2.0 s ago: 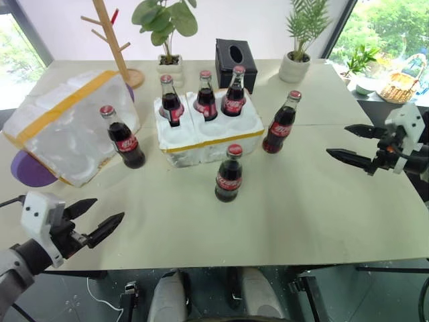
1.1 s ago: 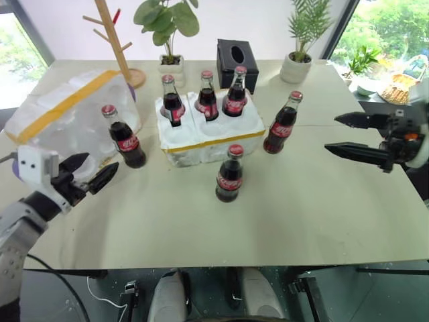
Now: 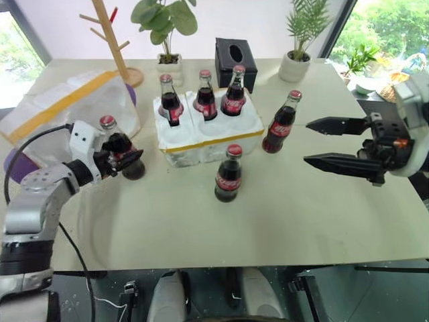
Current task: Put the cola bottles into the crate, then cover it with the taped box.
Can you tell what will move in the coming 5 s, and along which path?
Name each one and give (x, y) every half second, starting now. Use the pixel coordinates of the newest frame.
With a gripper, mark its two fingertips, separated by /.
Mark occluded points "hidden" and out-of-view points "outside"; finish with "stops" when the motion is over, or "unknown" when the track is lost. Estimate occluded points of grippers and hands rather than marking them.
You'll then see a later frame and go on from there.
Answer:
glass cola bottle: (123, 149) (138, 75) (178, 112) (177, 119) (176, 125) stops
glass cola bottle: (229, 175) (229, 175) (229, 175) (229, 175) (229, 175) (226, 156) (216, 109) (211, 92) (218, 97) (216, 112) (212, 121)
left gripper: (125, 137)/(143, 151) (146, 68)/(166, 85) (184, 111)/(197, 123) (175, 128)/(186, 149) (166, 145)/(175, 175) (160, 148)/(170, 180) (148, 133)/(165, 162) (138, 126)/(159, 152) (138, 125)/(160, 151) (145, 126)/(166, 154) (154, 127)/(174, 154)
right gripper: (305, 125)/(303, 158) (306, 128)/(300, 158) (300, 135)/(290, 162) (272, 147)/(263, 174) (244, 160)/(237, 186) (223, 149)/(216, 172) (209, 105)/(200, 121) (203, 87)/(192, 100) (210, 91)/(198, 104) (212, 106)/(200, 119) (225, 111)/(208, 125)

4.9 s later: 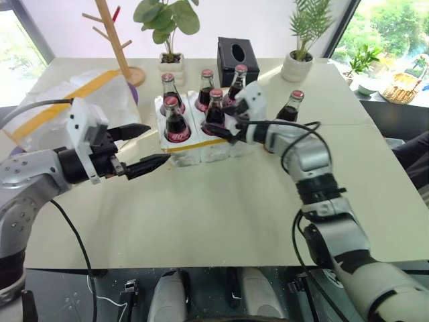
glass cola bottle: (281, 125) (281, 125) (281, 125) (270, 122) (255, 118) (241, 113) stops
white foam box with yellow tape: (70, 127) (70, 127) (70, 127) (70, 127) (70, 127) (70, 127) (70, 127) (70, 127) (73, 125) (79, 120) (129, 52)
left gripper: (151, 127)/(171, 155) (168, 124)/(186, 152) (185, 121)/(201, 150) (183, 121)/(199, 150) (180, 121)/(197, 151) (177, 121)/(194, 151) (24, 152)/(51, 179) outside (42, 165)/(48, 175) (44, 153)/(48, 161) (79, 76)/(82, 84)
right gripper: (219, 110)/(202, 125) (251, 113)/(234, 127) (283, 117)/(267, 130) (267, 112)/(253, 123) (252, 109)/(239, 121) (240, 105)/(223, 123) (294, 79)/(280, 106) (276, 83)/(268, 116) (287, 91)/(276, 123) (296, 100)/(282, 129) (313, 107)/(295, 133)

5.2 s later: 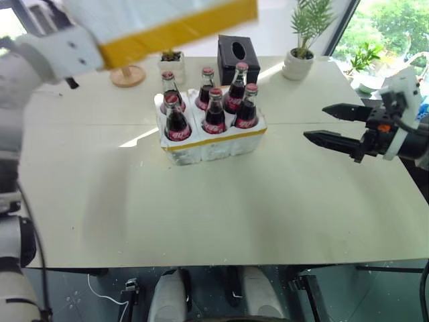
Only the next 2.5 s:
white foam box with yellow tape: (161, 8) (196, 44) (208, 55) (214, 68) (214, 94) (212, 96)
left gripper: (102, 28)/(105, 36) (124, 48)/(126, 56) (140, 61)/(142, 69) (146, 60)/(148, 68) (145, 79)/(147, 91) (112, 103)/(133, 126)
right gripper: (322, 109)/(303, 134) (322, 110)/(302, 131) (320, 110)/(300, 130) (316, 112)/(296, 132) (315, 115)/(296, 134) (313, 114)/(295, 134)

